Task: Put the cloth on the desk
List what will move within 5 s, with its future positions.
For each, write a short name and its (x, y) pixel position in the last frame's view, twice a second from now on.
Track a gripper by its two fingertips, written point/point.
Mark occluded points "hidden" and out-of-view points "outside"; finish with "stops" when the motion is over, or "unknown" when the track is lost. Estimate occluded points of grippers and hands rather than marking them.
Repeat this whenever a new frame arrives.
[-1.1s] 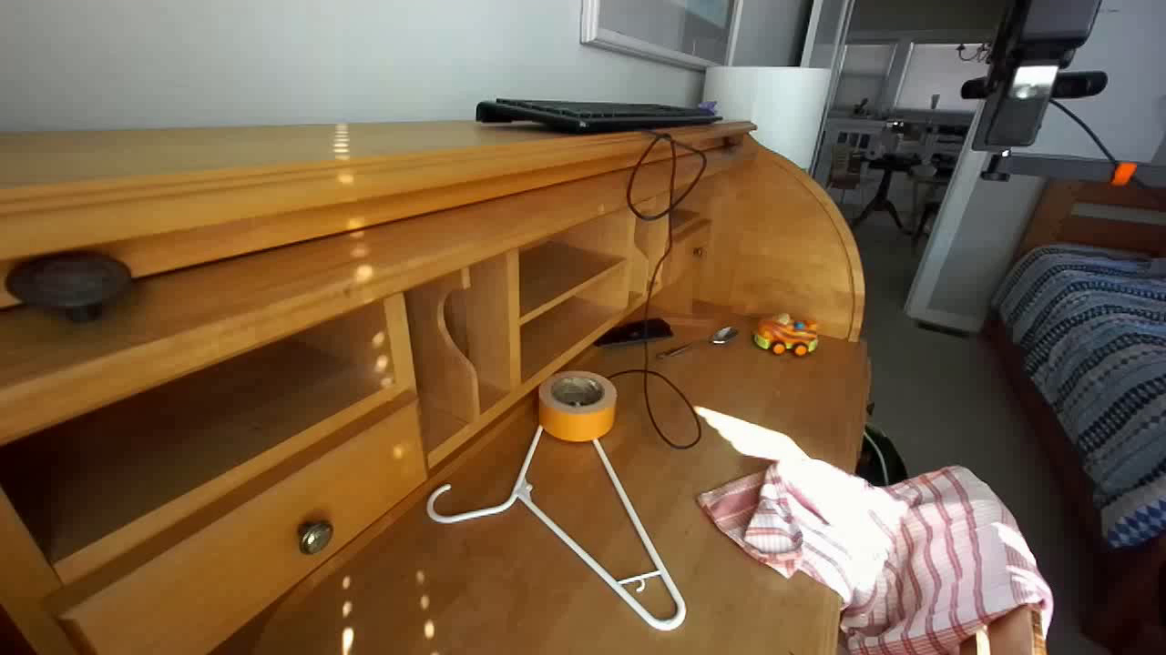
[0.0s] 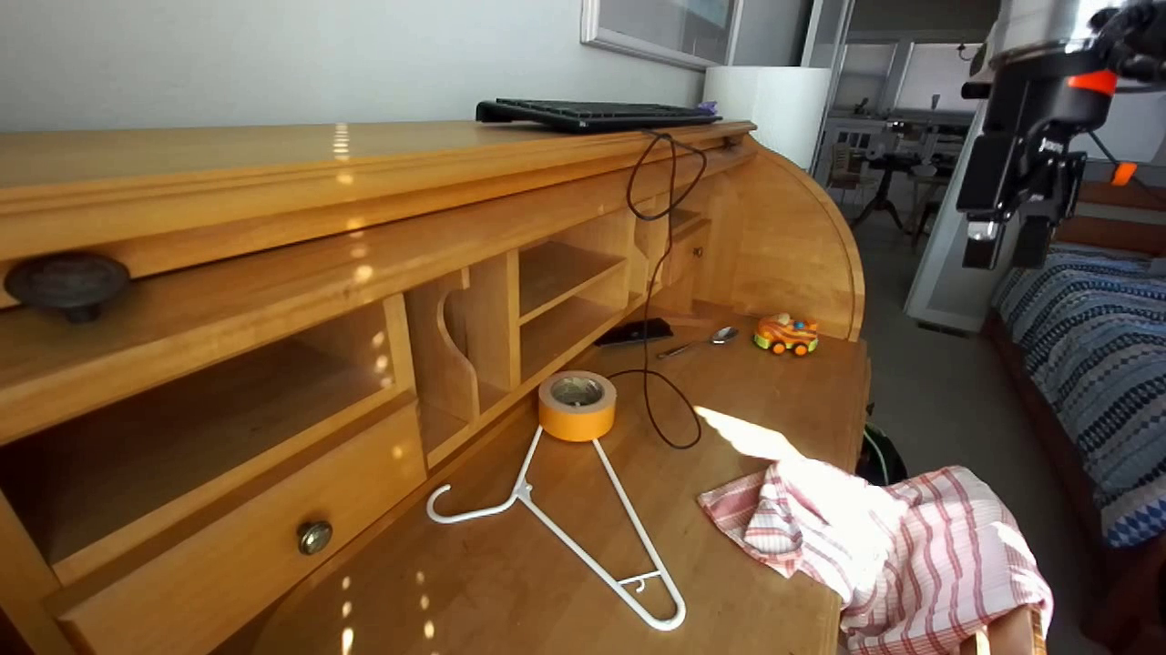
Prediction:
red and white striped cloth: (893, 549) (893, 549) (893, 549) (893, 549) (893, 549) (893, 549) (893, 549) (893, 549) (893, 547) (898, 533) (890, 487)
gripper: (1024, 266)/(981, 269) (997, 319)/(945, 322) (1002, 345)/(944, 347) (1020, 432)/(947, 426) (1020, 472)/(944, 464) (1020, 477)/(944, 472) (1040, 512)/(970, 510) (1005, 518)/(981, 518) (1004, 513)/(985, 512) (995, 491)/(990, 490) (945, 395)/(941, 395)

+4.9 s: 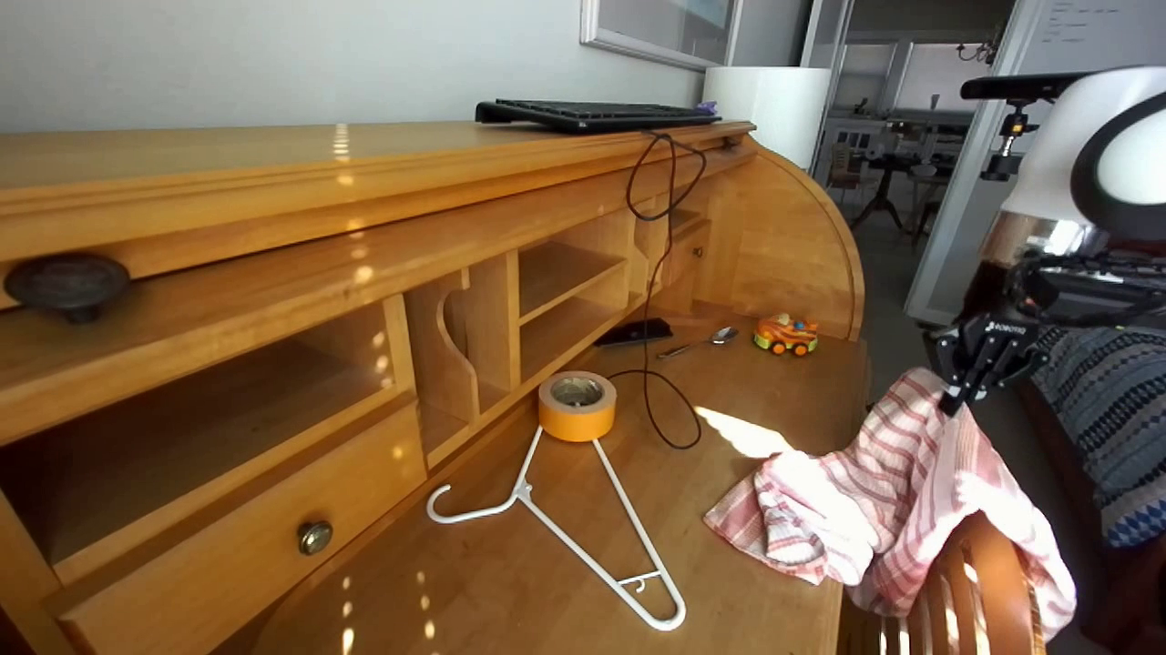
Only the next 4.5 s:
red and white striped cloth: (896, 500) (846, 398) (804, 374) (778, 440) (762, 511) (752, 549) stops
gripper: (952, 415)/(948, 415) (918, 242)/(915, 241) (861, 176)/(858, 174) (818, 350)/(816, 349) (811, 520)/(809, 522) (758, 646)/(756, 650) (708, 644)/outside (809, 510)/(772, 544) (869, 376)/(826, 382) (925, 341)/(885, 340)

